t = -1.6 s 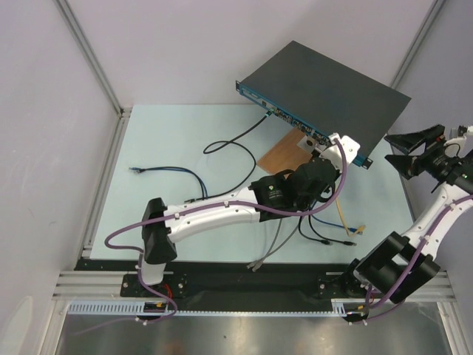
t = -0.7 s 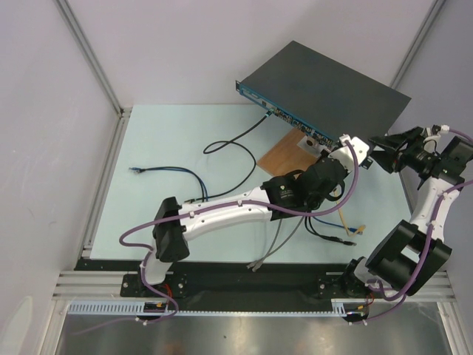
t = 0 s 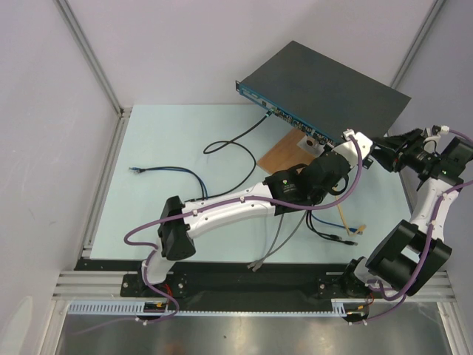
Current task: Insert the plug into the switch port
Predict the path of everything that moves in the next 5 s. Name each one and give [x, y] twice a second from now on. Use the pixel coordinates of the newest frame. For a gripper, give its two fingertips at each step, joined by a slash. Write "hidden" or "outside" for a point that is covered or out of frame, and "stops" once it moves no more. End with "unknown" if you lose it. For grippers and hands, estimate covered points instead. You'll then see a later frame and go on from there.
robot's left gripper: [336, 156]/[336, 156] [336, 156]/[336, 156] [337, 154]/[337, 154] [336, 154]/[337, 155] [296, 141]/[309, 154] [222, 138]/[239, 148] [195, 174]/[205, 184] [202, 206]/[198, 223] [213, 203]/[203, 218] [219, 206]/[214, 211] [228, 195]/[228, 195]
robot's right gripper: [371, 140]/[369, 150] [370, 139]/[368, 149] [370, 139]/[368, 148] [370, 138]/[368, 148] [369, 139]/[366, 149] [367, 137]/[367, 149] [381, 122]/[388, 138] [384, 119]/[393, 134] [383, 121]/[392, 136] [385, 123]/[394, 139] [388, 123]/[395, 139]

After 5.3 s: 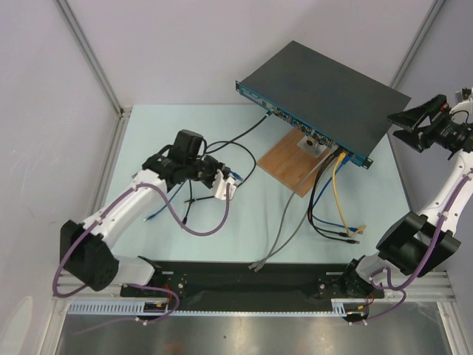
blue ethernet cable: [189, 182] [208, 176] [249, 181] [254, 188] [258, 189] [256, 190] [252, 191] [251, 192] [252, 193] [250, 188] [253, 189]
robot's left gripper: [230, 172]/[230, 172] [236, 148]/[236, 148] [277, 135]/[277, 135] [291, 156]/[291, 156] [293, 153]/[293, 153] [290, 151]/[297, 166] [275, 137]/[282, 152] [290, 143]/[294, 154] [294, 146]/[295, 148] stops
robot's right gripper: [390, 117]/[396, 132] [392, 105]/[397, 118] [350, 113]/[355, 112] [315, 132]/[321, 132] [309, 142]/[313, 142] [307, 142]/[307, 142] [308, 135]/[308, 135] stops

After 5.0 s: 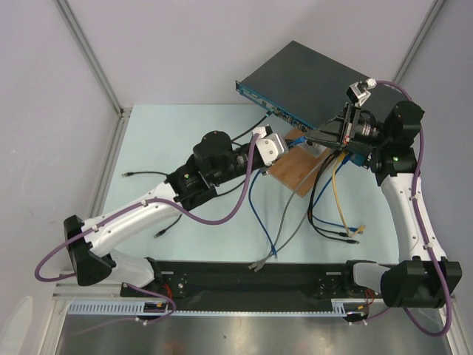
blue ethernet cable: [253, 189] [253, 189] [247, 184] [282, 212] [297, 211] [306, 208] stops
robot's left gripper: [295, 143]/[296, 145] [294, 144]/[296, 148] [295, 148]/[295, 148] [321, 161]/[321, 161] [328, 166]/[328, 166] [330, 165]/[330, 165] [334, 163]/[334, 163] stops
robot's right gripper: [305, 135]/[305, 135] [305, 136]/[305, 136] [308, 133]/[306, 138] [384, 108]/[390, 123] [391, 134]/[396, 152] [373, 138]/[373, 154] [362, 141]/[362, 151] stops

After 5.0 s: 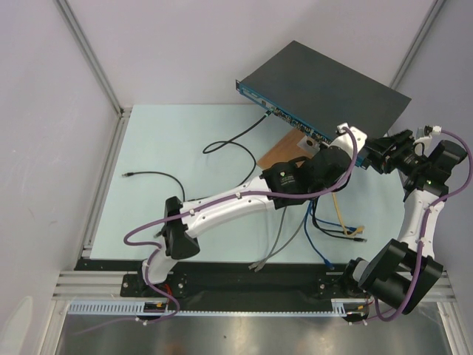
robot's left gripper: [335, 165]/[335, 165] [340, 170]/[340, 170] [335, 163]/[335, 163] [334, 162]/[334, 162] [336, 161]/[336, 161] [337, 160]/[337, 160] [339, 159]/[339, 159] [337, 159]/[338, 159] [334, 155]/[347, 165] [255, 104]/[273, 108] [140, 135]/[155, 132]
robot's right gripper: [360, 141]/[360, 151] [360, 141]/[360, 151] [360, 141]/[360, 151] [360, 141]/[360, 151] [360, 141]/[360, 151] [360, 141]/[360, 151] [360, 140]/[360, 150] [361, 140]/[361, 150] [361, 139]/[359, 149] [367, 129]/[369, 145] [388, 124]/[401, 136]

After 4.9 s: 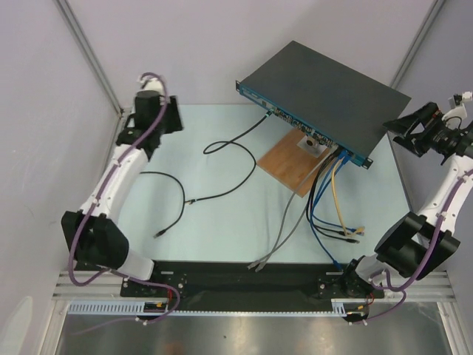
short black ethernet cable: [176, 185] [176, 185] [176, 185] [178, 187] [180, 140] [185, 115] [190, 107] [192, 113] [195, 126] [203, 146] [212, 170]
robot's left gripper: [164, 121]/[180, 119] [154, 174]/[167, 181] [171, 208]/[179, 218] [181, 213]/[182, 214] [189, 157]/[189, 157] [197, 112]/[197, 112] [200, 100]/[200, 100] [203, 104]/[203, 104] [204, 108]/[205, 104] [190, 118]/[200, 127] [231, 169]/[231, 191]
robot's right gripper: [385, 125]/[395, 138] [392, 122]/[409, 133] [375, 123]/[394, 131] [370, 120]/[390, 124] [348, 113]/[365, 112] [269, 130]/[281, 122] [219, 136]/[233, 126] [211, 138]/[215, 134] [215, 136]/[215, 136] [237, 138]/[237, 138] [251, 172]/[251, 172]

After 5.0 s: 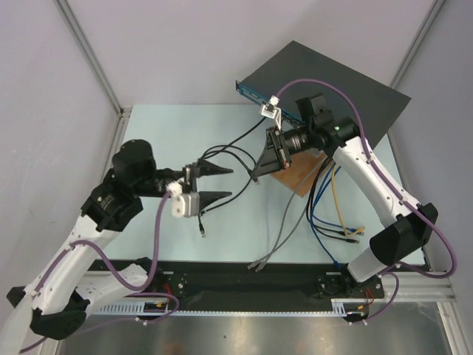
short black ethernet cable: [213, 172] [225, 207] [227, 214] [225, 214] [225, 214] [224, 214] [222, 213] [222, 213] [223, 213] [220, 214] [277, 221]
robot's left gripper: [234, 173]/[232, 193] [249, 200]/[243, 214] [259, 206]/[254, 215] [258, 207]/[255, 212] [256, 209]/[256, 210] [259, 203]/[259, 203] [261, 197]/[261, 197] [261, 197]/[261, 198] [261, 195]/[259, 197] [262, 192]/[262, 192] [299, 166]/[299, 166]
robot's right gripper: [252, 175]/[252, 175] [262, 205]/[262, 205] [261, 211]/[261, 211] [261, 211]/[261, 211] [260, 210]/[260, 210] [262, 206]/[262, 201] [264, 201]/[264, 201] [264, 202]/[264, 202] [265, 202]/[265, 202] [264, 198]/[268, 185] [325, 121]/[341, 120]

